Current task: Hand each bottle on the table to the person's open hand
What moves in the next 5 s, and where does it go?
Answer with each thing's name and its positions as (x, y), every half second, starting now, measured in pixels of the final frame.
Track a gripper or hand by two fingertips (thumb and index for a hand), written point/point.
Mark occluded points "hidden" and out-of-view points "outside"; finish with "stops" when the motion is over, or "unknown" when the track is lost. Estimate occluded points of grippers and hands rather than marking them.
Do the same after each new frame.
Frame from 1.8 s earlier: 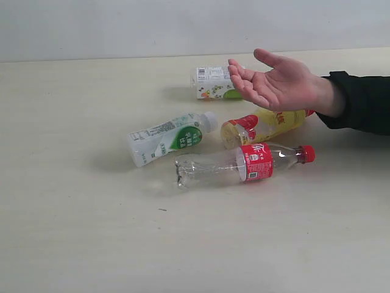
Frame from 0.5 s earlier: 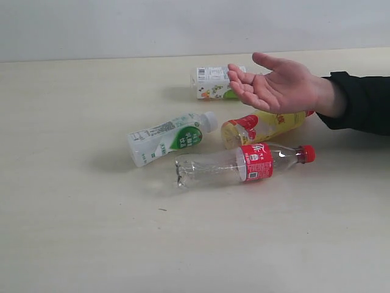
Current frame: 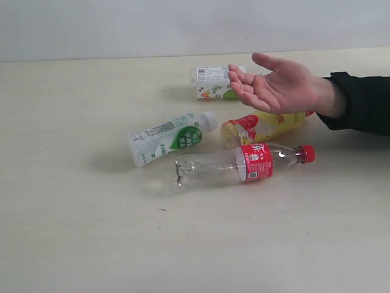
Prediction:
clear cola bottle with red label: (244, 165) (244, 165) (244, 165) (244, 165) (244, 165) (244, 166) (245, 166) (248, 175) (301, 102) (284, 46) (273, 60)
person's hand: (253, 56)/(229, 66) (253, 56)/(229, 65) (255, 53)/(230, 64) (256, 51)/(231, 64) (257, 48)/(232, 63) (255, 50)/(231, 64) (254, 51)/(230, 66) (251, 58)/(231, 69) (250, 60)/(221, 70) (250, 59)/(219, 68) (264, 57)/(220, 78)
robot's left gripper: outside outside outside (98, 106)/(98, 106) (197, 135)/(215, 184) (223, 147)/(236, 190) (221, 157)/(231, 198) (221, 174)/(228, 199) (258, 153)/(277, 182) (255, 40)/(291, 31) (270, 97)/(300, 82)

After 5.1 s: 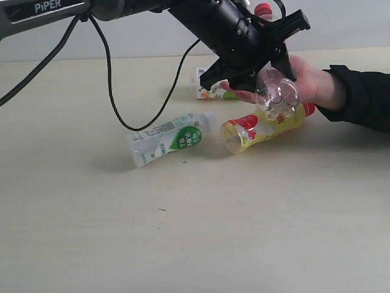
white bottle with green label: (172, 139) (172, 139) (172, 139) (172, 139) (172, 139) (172, 139) (172, 139) (172, 139) (173, 135) (176, 107) (188, 87)
person's hand: (268, 56)/(220, 81) (268, 55)/(234, 70) outside outside outside (309, 80)/(300, 97) (283, 91)/(269, 99) (257, 102)/(237, 102) (252, 107)/(232, 105) (253, 108)/(232, 109) (254, 109)/(232, 113)
robot's left gripper: (270, 97)/(299, 82) (257, 98)/(308, 74) (233, 68)/(289, 51) (146, 60)/(185, 87) (146, 90)/(172, 123) (153, 101)/(176, 134) (152, 115)/(174, 146) (155, 132)/(175, 162) (157, 137)/(172, 159) (143, 118)/(163, 139) (172, 97)/(209, 109)

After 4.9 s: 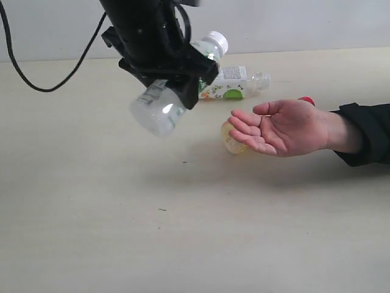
white bottle with green label: (179, 85) (227, 96) (276, 106) (276, 112) (274, 112) hidden hidden hidden hidden hidden hidden
person's hand: (253, 110)/(232, 112) (256, 107)/(232, 114) (259, 105)/(232, 116) (264, 102)/(234, 114) (268, 98)/(236, 109) outside outside outside (260, 127)/(237, 132) (257, 127)/(232, 132) (258, 138)/(228, 147)
robot's left gripper: (160, 91)/(192, 106) (256, 97)/(302, 88) (267, 127)/(307, 117) (258, 124)/(316, 112) (242, 90)/(301, 96) (187, 75)/(201, 84) (187, 72)/(187, 72) (187, 72)/(188, 73) (200, 65)/(201, 66) (206, 64)/(238, 86) (241, 99)/(270, 123)

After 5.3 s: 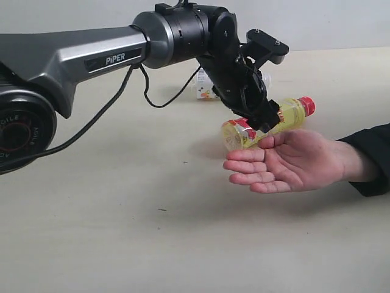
yellow bottle with red cap: (268, 125) (267, 125) (266, 113) (262, 99) (255, 106) (253, 117) (257, 131) (264, 136) hidden hidden hidden
person's hand: (259, 144)/(226, 156) (255, 144)/(225, 155) (250, 138)/(221, 147) (246, 127)/(217, 134) (248, 121)/(217, 127) (251, 116)/(219, 121) (255, 118)/(223, 123) (263, 115)/(238, 121) outside outside outside
robot's left gripper: (244, 107)/(271, 132) (245, 126)/(266, 147) (243, 108)/(263, 128) (230, 94)/(256, 111) (235, 111)/(271, 123) (236, 115)/(277, 120) (240, 132)/(279, 139) (232, 129)/(287, 144) (228, 84)/(281, 108) (181, 63)/(221, 101) (107, 52)/(129, 87)

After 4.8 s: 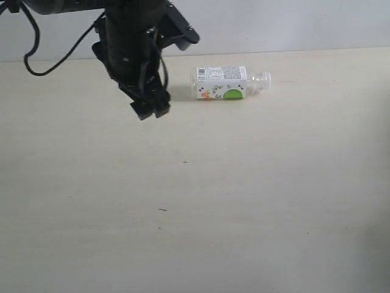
clear square bottle with white illustrated label: (230, 83) (230, 83) (230, 83) (230, 83) (230, 83) (230, 83) (230, 83) (230, 83) (229, 79) (220, 67) (214, 72)
robot's left gripper: (118, 74)/(145, 113) (112, 17)/(127, 44) outside/(182, 24) (191, 14)/(200, 51) (191, 21)/(199, 55) (192, 38)/(198, 76) (195, 51)/(202, 91) (204, 64)/(209, 104) (206, 70)/(210, 98) (200, 51)/(208, 77) (191, 60)/(205, 81)

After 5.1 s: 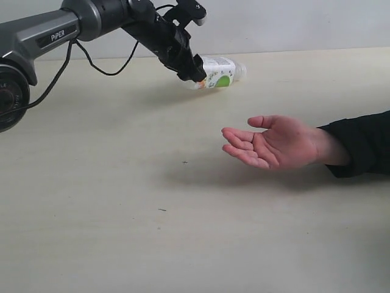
clear square bottle with white illustrated label: (213, 73) (215, 59) (219, 67) (252, 96) (272, 109) (267, 114) (266, 112) (269, 109) (299, 98) hidden hidden
person's hand: (248, 121)/(222, 130) (247, 123)/(222, 131) (244, 121)/(216, 128) (250, 113)/(214, 115) (253, 110)/(217, 120) (259, 104)/(238, 100) (259, 103)/(243, 98) (262, 99)/(247, 94) (290, 82)/(272, 83) outside outside
robot's left gripper: (190, 61)/(205, 80) (190, 50)/(207, 65) (189, 54)/(204, 68) (219, 86)/(241, 99) (250, 109)/(283, 125) (239, 125)/(273, 139) (241, 122)/(276, 134) (234, 105)/(282, 119) (237, 75)/(289, 86) (267, 59)/(269, 60) (168, 37)/(169, 37)

